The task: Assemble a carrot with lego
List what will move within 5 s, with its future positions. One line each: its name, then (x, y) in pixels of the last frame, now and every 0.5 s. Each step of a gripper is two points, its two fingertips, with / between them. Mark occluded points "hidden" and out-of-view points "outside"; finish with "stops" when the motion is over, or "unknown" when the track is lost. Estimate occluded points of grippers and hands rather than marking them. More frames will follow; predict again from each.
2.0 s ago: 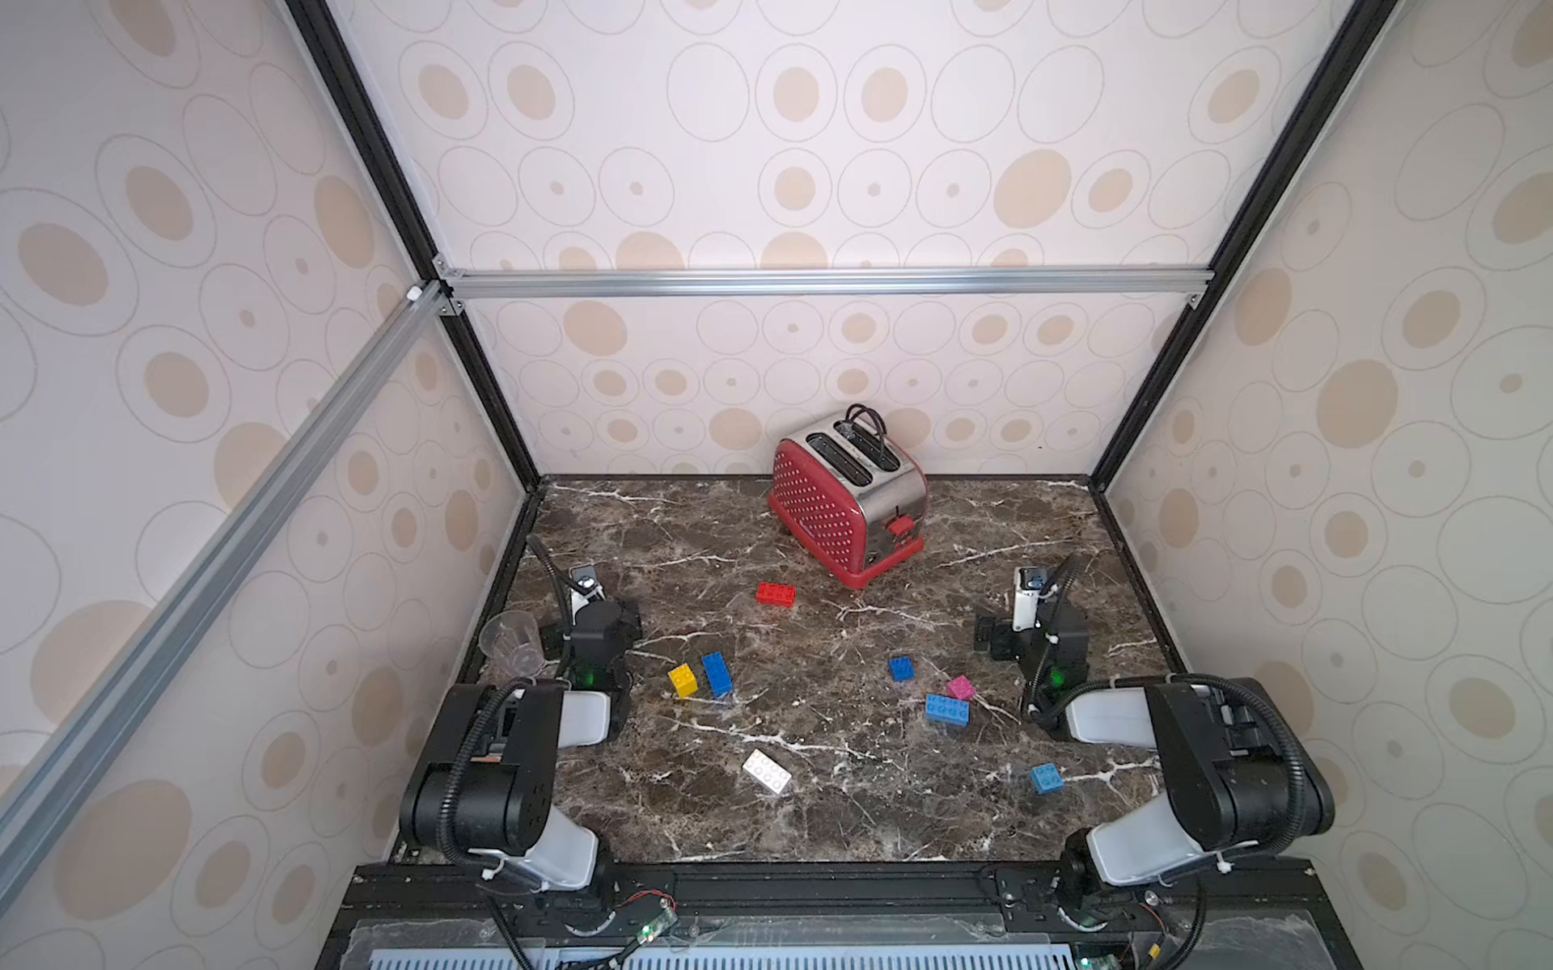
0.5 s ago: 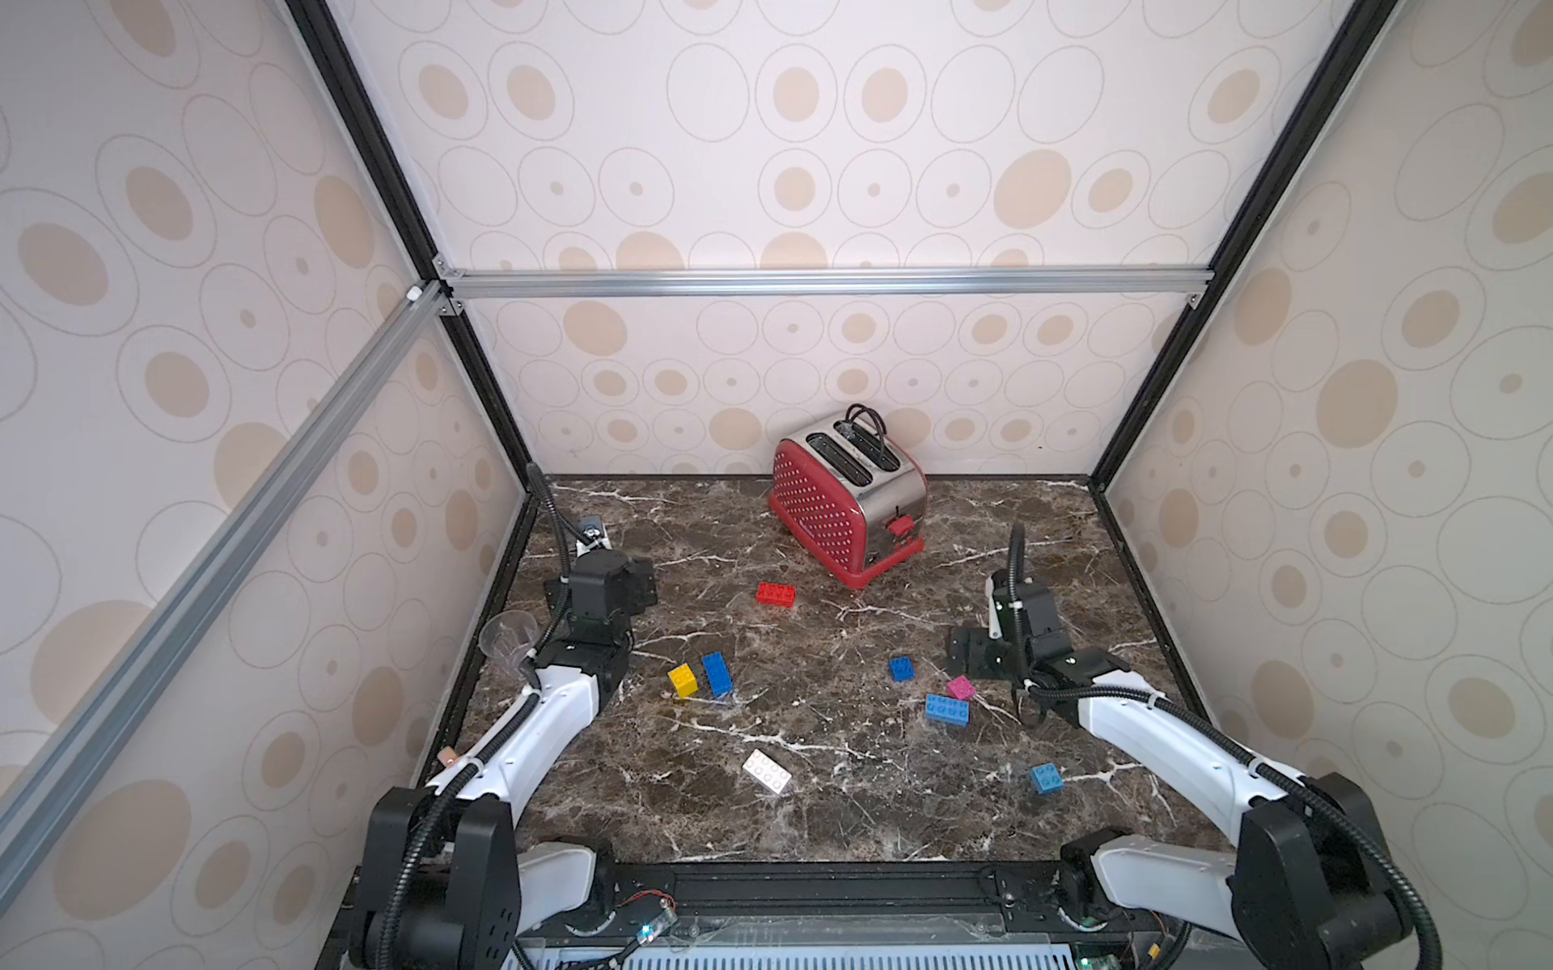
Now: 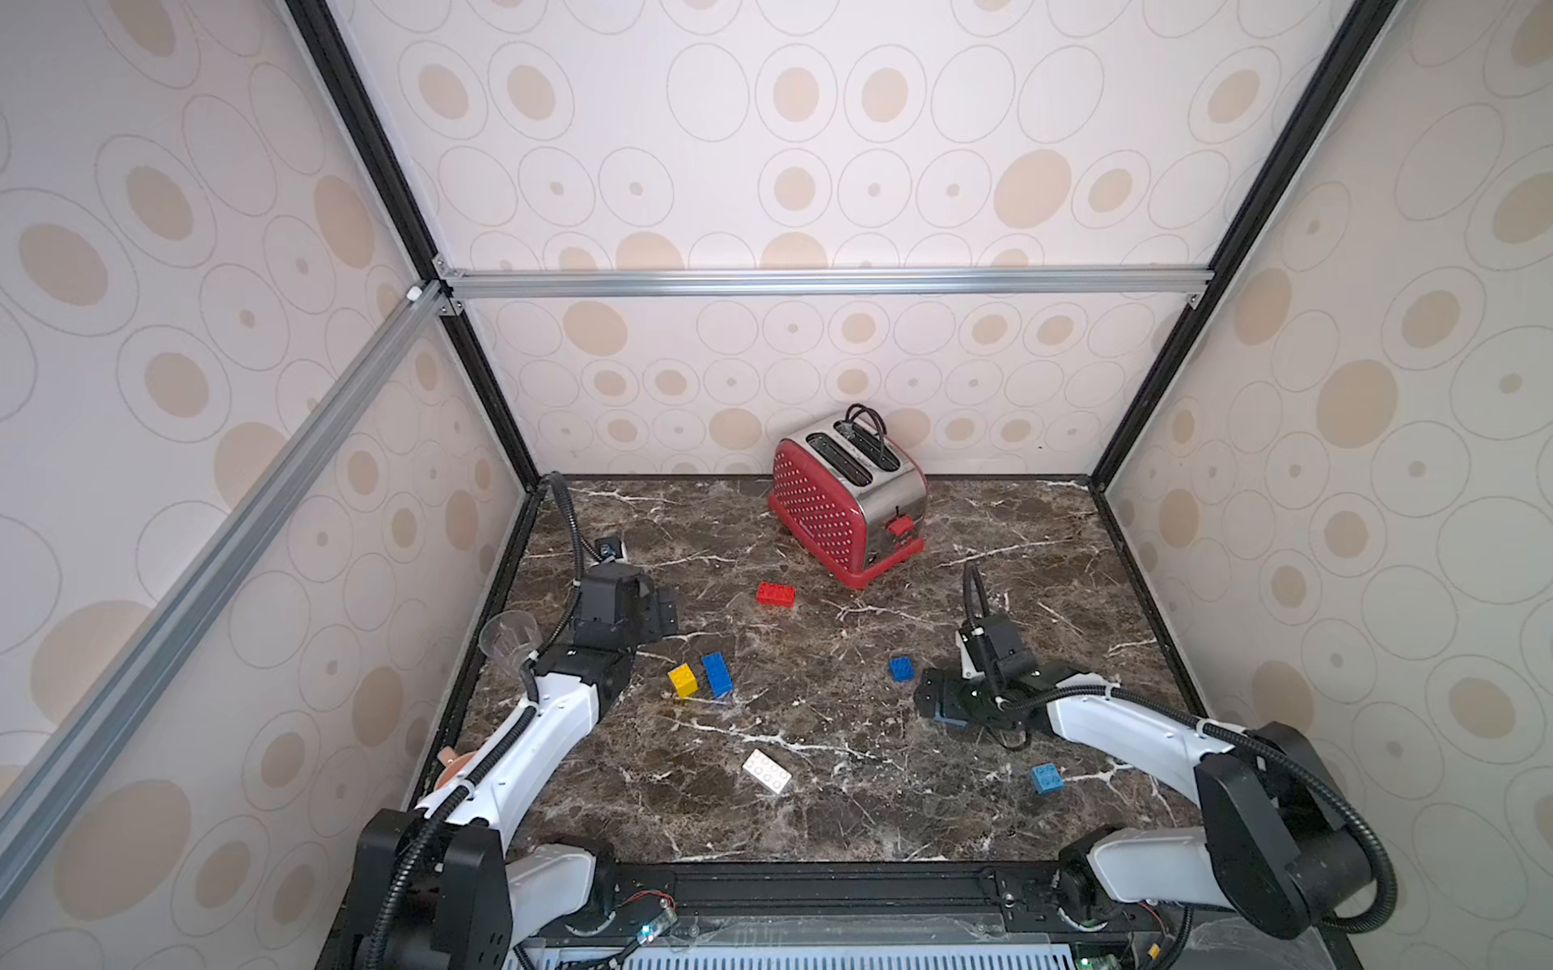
long light blue lego brick: (946, 711) (918, 723) (895, 733) stops
left gripper: (670, 618)/(592, 621) (671, 621)/(595, 622) (674, 624)/(599, 624) (683, 630)/(610, 626) (691, 634)/(619, 629) (694, 636)/(624, 631) (696, 639)/(626, 634) (703, 643)/(634, 638) (713, 647)/(653, 643) stops
right gripper: (925, 703)/(973, 713) (895, 711)/(943, 718) (877, 714)/(927, 719) (907, 697)/(963, 700) (933, 684)/(986, 684) (941, 678)/(979, 680) (932, 685)/(961, 689) (902, 709)/(931, 712) (861, 732)/(890, 730) stops

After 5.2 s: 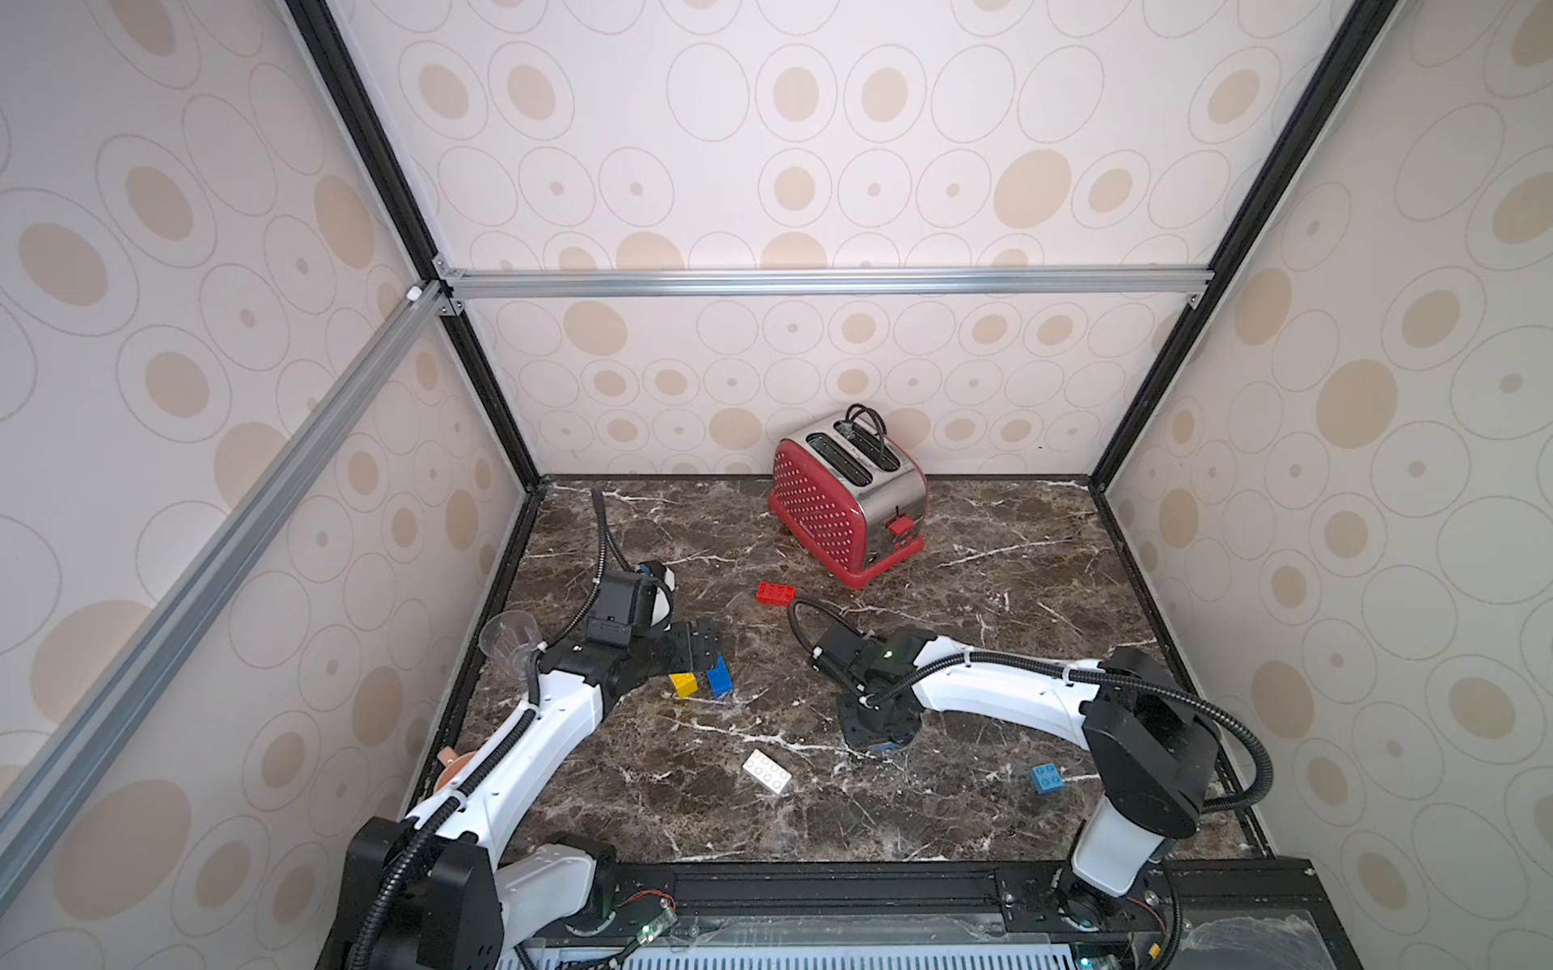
small light blue lego brick: (1046, 778) (1046, 778) (1046, 778) (1046, 778) (1042, 777) (1028, 771) (1022, 769) (1017, 767) (960, 741) hidden (915, 725)
right gripper: (857, 735)/(886, 732) (855, 733)/(889, 731) (933, 732)/(977, 744) (1014, 738)/(1064, 765) (1023, 758)/(1063, 787) (1016, 754)/(1045, 773) (1011, 753)/(1040, 772) (1006, 752)/(1036, 772) (950, 732)/(979, 742) (915, 717)/(944, 720) (903, 718)/(932, 716)

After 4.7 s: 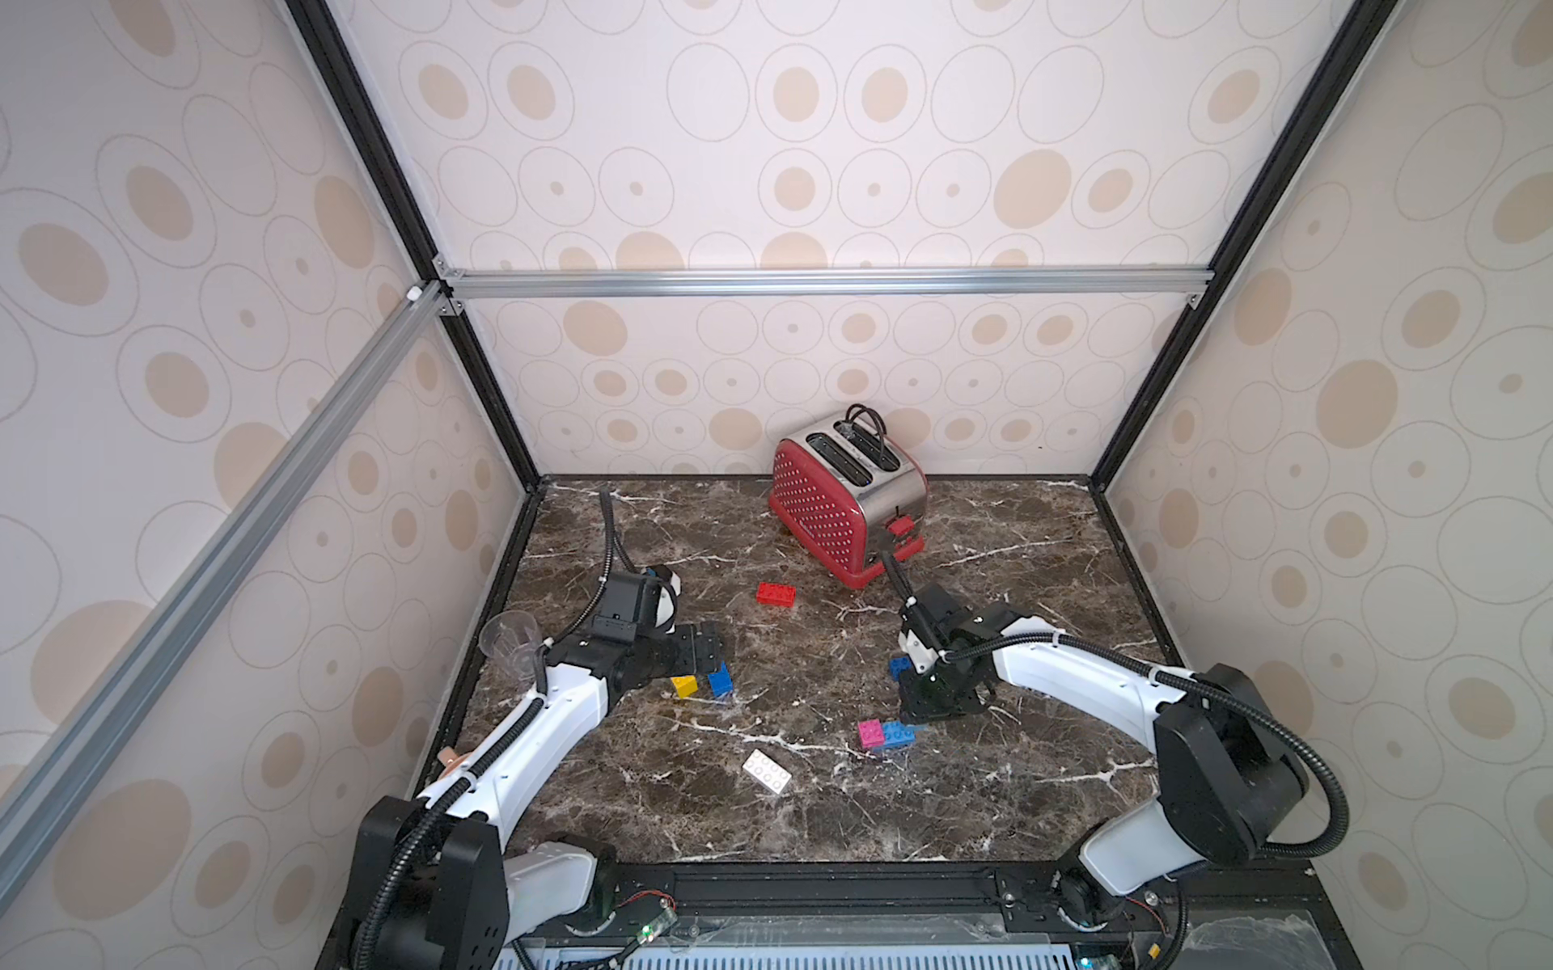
long light blue lego brick: (890, 735) (890, 735) (890, 735) (913, 726) (962, 724) (970, 729) (977, 734) (978, 735) (978, 735) hidden hidden
small pink lego brick: (871, 732) (871, 732) (871, 732) (894, 724) (943, 716) (951, 720) (960, 725) (961, 725) (961, 725) hidden hidden
small light blue lego brick: hidden (915, 726) (915, 727) (936, 723) (984, 729) (993, 735) (1001, 741) (1002, 742) (1002, 742) hidden hidden
right gripper: (905, 713)/(934, 713) (902, 721)/(931, 718) (901, 722)/(930, 720) (921, 718)/(950, 716) (970, 719)/(999, 726) (979, 724)/(1009, 733) (989, 729)/(1018, 739) (987, 730)/(1021, 740) (984, 730)/(1021, 740) (971, 735)/(1009, 744) (958, 740)/(997, 748)

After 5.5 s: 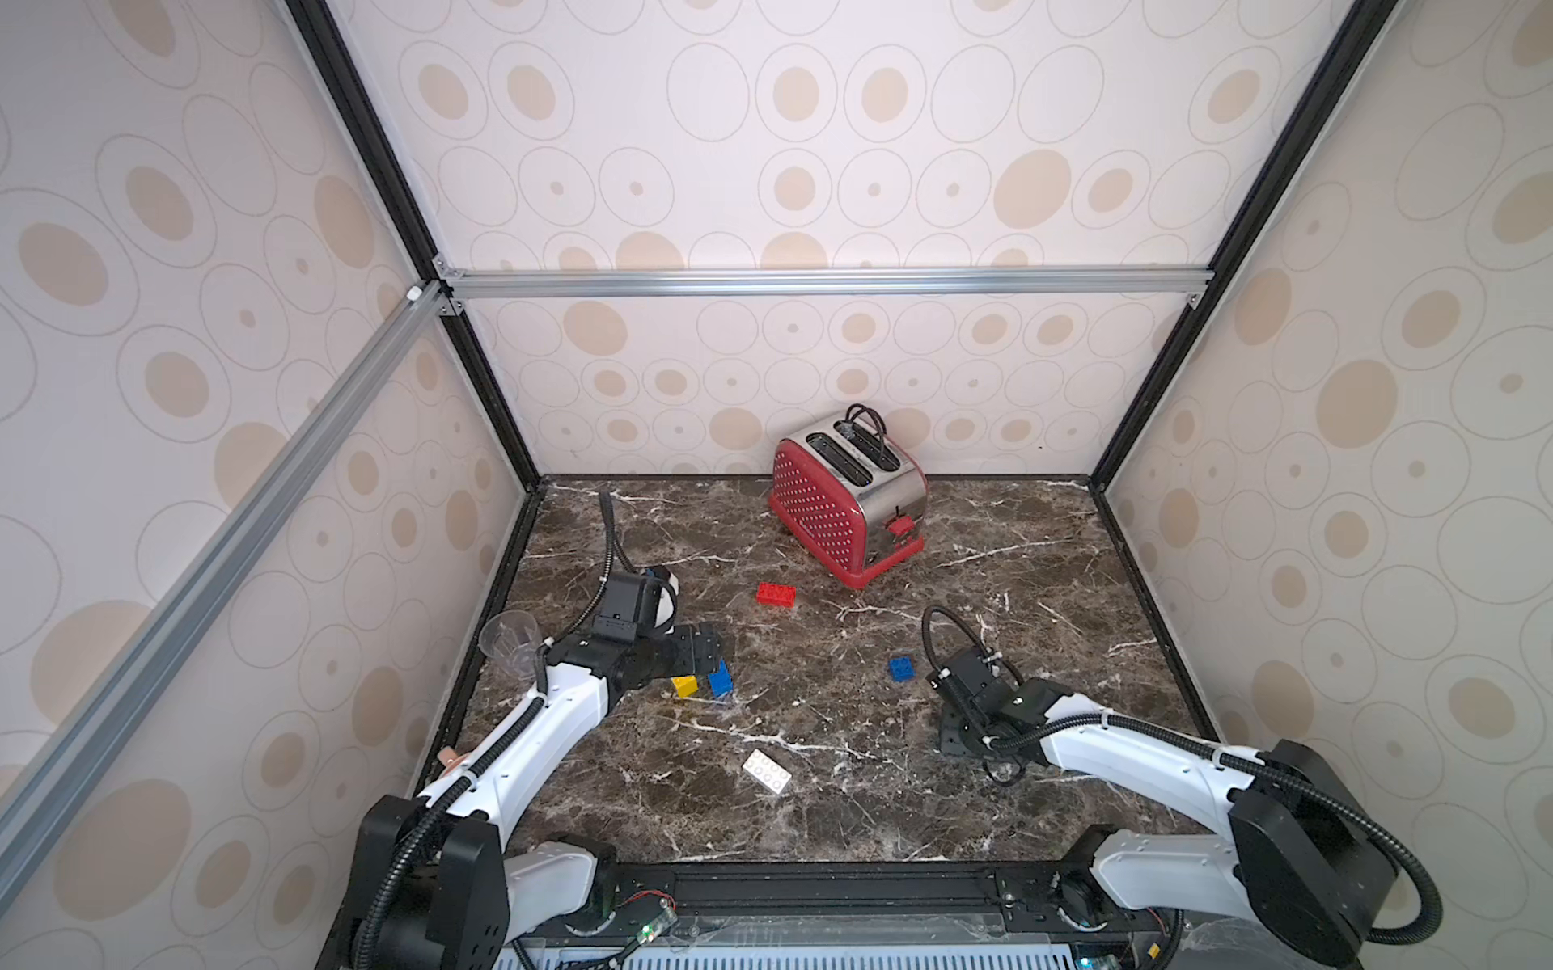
small yellow lego brick: (682, 681) (682, 681) hidden (684, 684) (684, 685) (729, 673) (811, 678) stops
left gripper: (721, 652)/(663, 650) (719, 654)/(661, 652) (709, 678)/(658, 678) (701, 677)/(658, 690) (699, 677)/(665, 692) (744, 667)/(715, 676) (825, 673)/(796, 674) (839, 676)/(805, 676) (844, 670)/(799, 670) (788, 684)/(730, 691) (760, 681)/(694, 698)
right gripper: (946, 744)/(985, 752) (947, 732)/(984, 739) (923, 730)/(960, 735) (921, 730)/(957, 735) (922, 730)/(959, 735) (925, 731)/(961, 736) (933, 736)/(969, 741) (936, 741)/(972, 746) (928, 740)/(964, 745) (909, 735)/(946, 740) (900, 732)/(937, 737)

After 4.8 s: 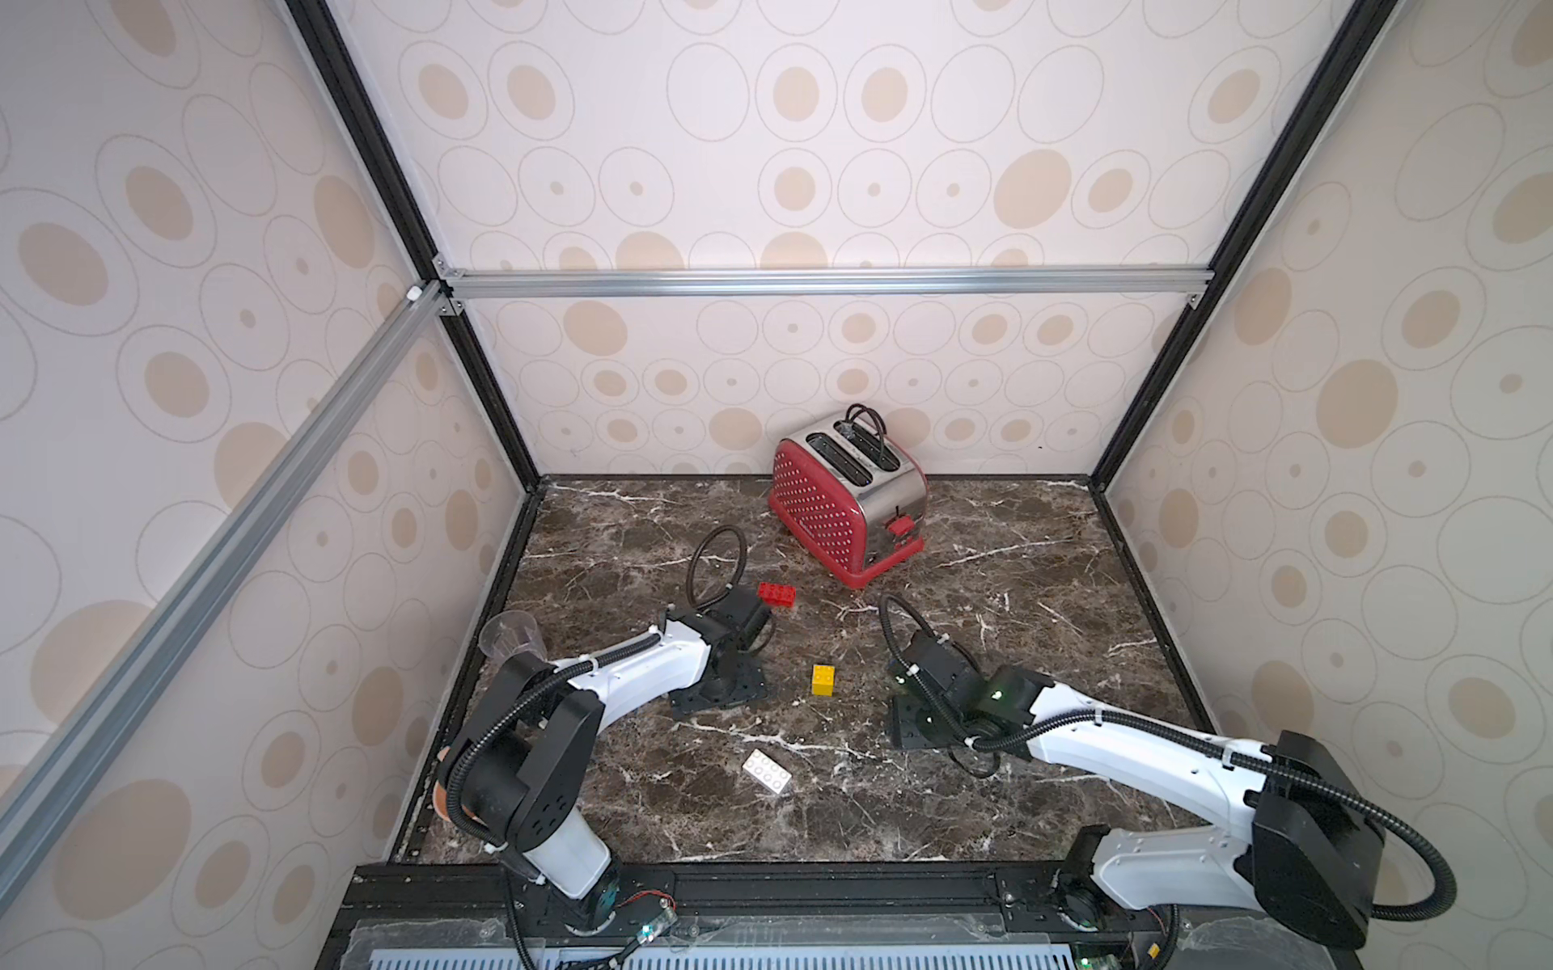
long dark blue lego brick: hidden hidden hidden hidden (727, 654) (731, 652) (733, 650) (756, 651) (804, 662) (821, 671) (823, 674)
left gripper: (752, 694)/(687, 706) (774, 667)/(710, 684) (779, 663)/(724, 668) (767, 660)/(718, 657) (756, 650)/(710, 649) (755, 645)/(709, 647) (758, 645)/(712, 645) (780, 647)/(734, 646) (828, 661)/(782, 657) (845, 668)/(799, 666) (847, 671)/(801, 667)

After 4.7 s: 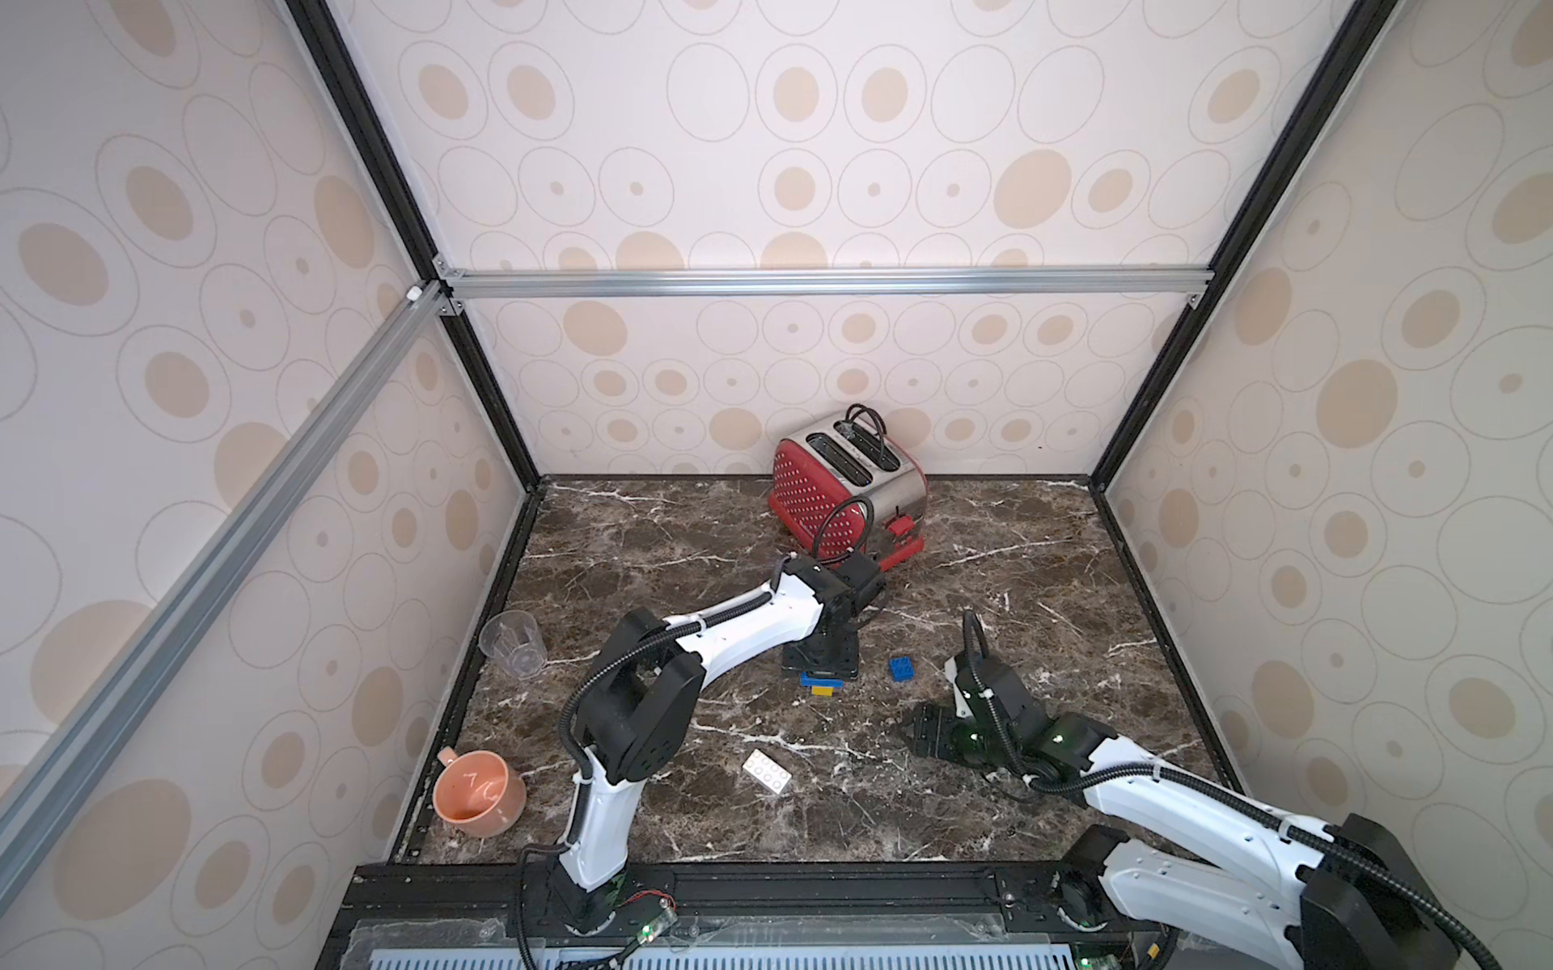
left gripper: (847, 674)/(801, 672) (847, 669)/(801, 664) (847, 674)/(801, 664) (847, 677)/(802, 664) (849, 688)/(805, 670) (849, 691)/(806, 672) (851, 686)/(806, 674) (852, 681)/(806, 677) (855, 674)/(798, 675) (851, 683)/(790, 682) (821, 741)/(772, 723)

